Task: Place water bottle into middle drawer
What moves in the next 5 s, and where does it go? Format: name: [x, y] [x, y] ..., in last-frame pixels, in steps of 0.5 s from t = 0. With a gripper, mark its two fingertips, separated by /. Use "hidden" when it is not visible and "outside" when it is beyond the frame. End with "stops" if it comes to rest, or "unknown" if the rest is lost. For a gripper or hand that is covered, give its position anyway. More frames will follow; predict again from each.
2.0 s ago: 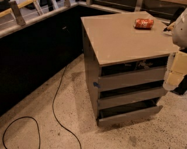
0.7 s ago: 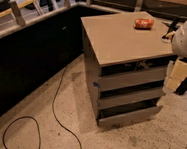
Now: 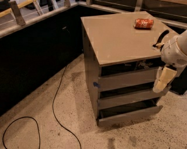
robot gripper: [156, 91]/[153, 48] [153, 93]/[150, 53] [151, 96]/[147, 59] [148, 97]/[146, 64] [147, 97]/[146, 68] [147, 96]/[146, 69] [146, 94]/[145, 68] [146, 91]/[147, 65] [146, 90]/[148, 64] [144, 89]/[146, 65] [140, 88]/[144, 67]

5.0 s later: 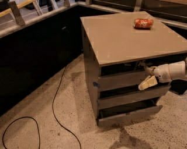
grey drawer with blue tape: [136, 73] [136, 73] [136, 73] [136, 73] [136, 73] [136, 73] [136, 73] [137, 74] [138, 75] [139, 77] [139, 78]
robot gripper: [140, 88]/[144, 67] [139, 86]/[143, 66] [138, 84]/[141, 64] [136, 82]/[140, 64] [133, 81]/[138, 64] [132, 82]/[138, 65] [130, 80]/[135, 70] [131, 80]/[135, 70] [132, 79]/[135, 71] [138, 84]/[139, 70] [143, 89]/[143, 70]

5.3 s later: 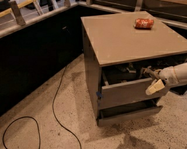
grey drawer with blue tape: [140, 79] [140, 79] [141, 80] [142, 81] [142, 82] [142, 82] [142, 82] [143, 83] [143, 84] [144, 85] [145, 86]
robot gripper: [147, 93]/[146, 70] [147, 93]/[147, 73] [146, 93]/[149, 76] [147, 92]/[148, 80] [147, 91]/[146, 84] [147, 93]/[147, 83] [150, 101]/[148, 81] [153, 106]/[150, 80] [152, 105]/[150, 84] [151, 104]/[150, 87] [152, 104]/[151, 89]

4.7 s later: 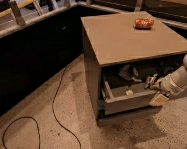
grey drawer with blue tape: [144, 85] [145, 87] [146, 88] [147, 90] [148, 92] [149, 93] [150, 94] [150, 95] [151, 96] stops
robot gripper: [151, 104]/[150, 88] [153, 104]/[151, 90] [155, 105]/[152, 93] [157, 106]/[154, 96] [160, 109]/[156, 99] [162, 112]/[158, 101] [163, 115]/[159, 103] [164, 116]/[160, 104] [165, 117]/[161, 105] [166, 119]/[163, 106] [167, 120]/[163, 107]

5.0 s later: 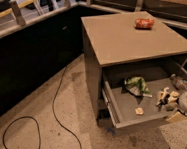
robot gripper: [167, 120]/[163, 107] [168, 121]/[163, 109] [169, 122]/[163, 109] [169, 122]/[163, 109] [169, 122]/[163, 109] [172, 126]/[166, 106] [179, 134]/[171, 97] [183, 134]/[172, 96] outside outside outside

